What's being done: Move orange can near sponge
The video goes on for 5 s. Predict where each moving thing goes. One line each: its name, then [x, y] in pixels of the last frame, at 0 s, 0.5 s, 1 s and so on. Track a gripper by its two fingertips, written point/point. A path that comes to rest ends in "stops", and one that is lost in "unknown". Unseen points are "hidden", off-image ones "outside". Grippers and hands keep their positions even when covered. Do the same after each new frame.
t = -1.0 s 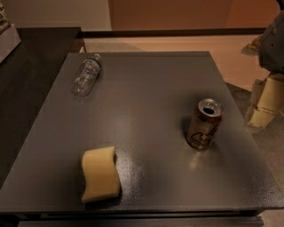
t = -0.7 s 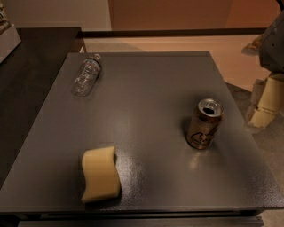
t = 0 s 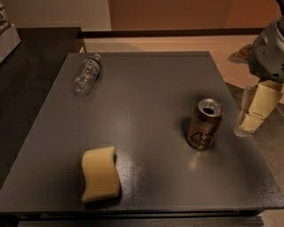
orange soda can: [205, 124] [205, 124] [205, 124] [203, 124] [197, 124] [190, 124] [175, 129] [158, 137] [146, 145] [142, 150] [140, 149]
robot gripper: [229, 59]/[239, 133] [217, 68]/[231, 142] [209, 79]/[223, 146] [202, 89]/[214, 145] [194, 94]/[205, 139] [186, 99]/[195, 134] [169, 106]/[179, 137] [149, 114]/[162, 146] [135, 123]/[150, 156] [130, 129]/[145, 162] [129, 127]/[143, 162]

